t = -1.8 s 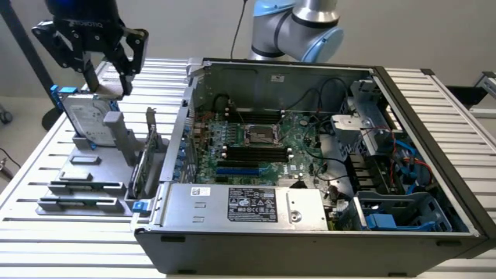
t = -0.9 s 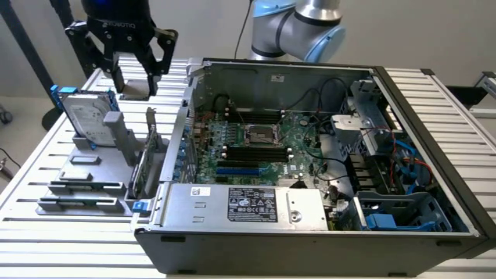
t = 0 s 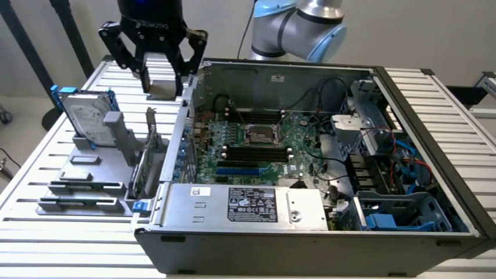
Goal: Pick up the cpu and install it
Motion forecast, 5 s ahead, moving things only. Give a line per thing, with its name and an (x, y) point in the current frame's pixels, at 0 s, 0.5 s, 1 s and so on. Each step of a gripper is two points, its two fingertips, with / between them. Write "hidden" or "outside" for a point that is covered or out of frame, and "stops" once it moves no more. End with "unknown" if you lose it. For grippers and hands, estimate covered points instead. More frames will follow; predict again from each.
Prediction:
silver square CPU: (163, 91) (177, 89) (192, 87) (207, 85) (220, 84) (232, 83) (244, 83) (253, 84) (257, 86) (260, 87) (263, 89)
gripper: (179, 96)/(151, 94) (193, 95)/(166, 93) (208, 93)/(180, 91) (221, 90)/(194, 88) (234, 89)/(208, 87) (245, 89)/(221, 88) (256, 89)/(233, 88) (266, 90)/(243, 88) (271, 90)/(249, 88) (272, 92)/(251, 90) (273, 95)/(252, 93)

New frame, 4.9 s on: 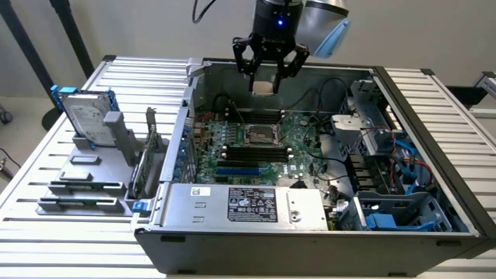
silver square CPU: (263, 88) (264, 92) (266, 95) (267, 97) (267, 97) (267, 97) (267, 97) (267, 97) (266, 100) (265, 103) (265, 106)
gripper: (273, 94)/(251, 92) (274, 97)/(253, 95) (275, 100)/(255, 98) (276, 102)/(255, 100) (276, 102)/(255, 100) (276, 102)/(255, 100) (276, 102)/(255, 100) (276, 103)/(255, 101) (275, 106)/(255, 103) (275, 109)/(255, 105) (274, 113)/(255, 107)

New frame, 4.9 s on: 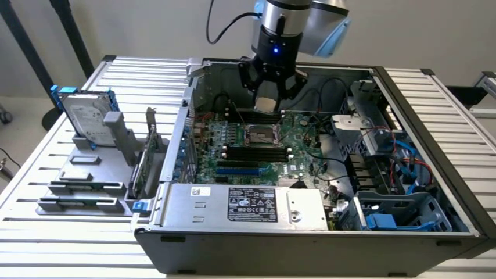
silver square CPU: (265, 105) (265, 109) (264, 112) (264, 113) (264, 115) stops
gripper: (274, 112)/(255, 107) (274, 115)/(255, 109) (273, 118)/(255, 111) (273, 121)/(256, 113) (272, 124)/(256, 115) (272, 126)/(257, 116) stops

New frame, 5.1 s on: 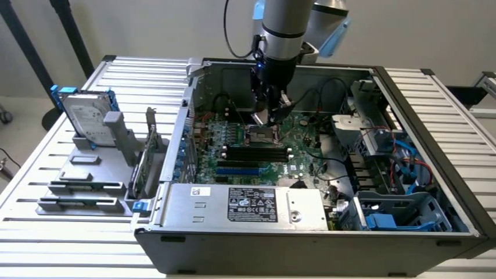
gripper: (269, 127)/(260, 115) (269, 128)/(261, 115) (269, 129)/(261, 116) (268, 129)/(262, 116) (268, 130)/(263, 116) (267, 131)/(264, 117) (267, 131)/(265, 118) (265, 132)/(264, 119) (262, 134)/(261, 120) stops

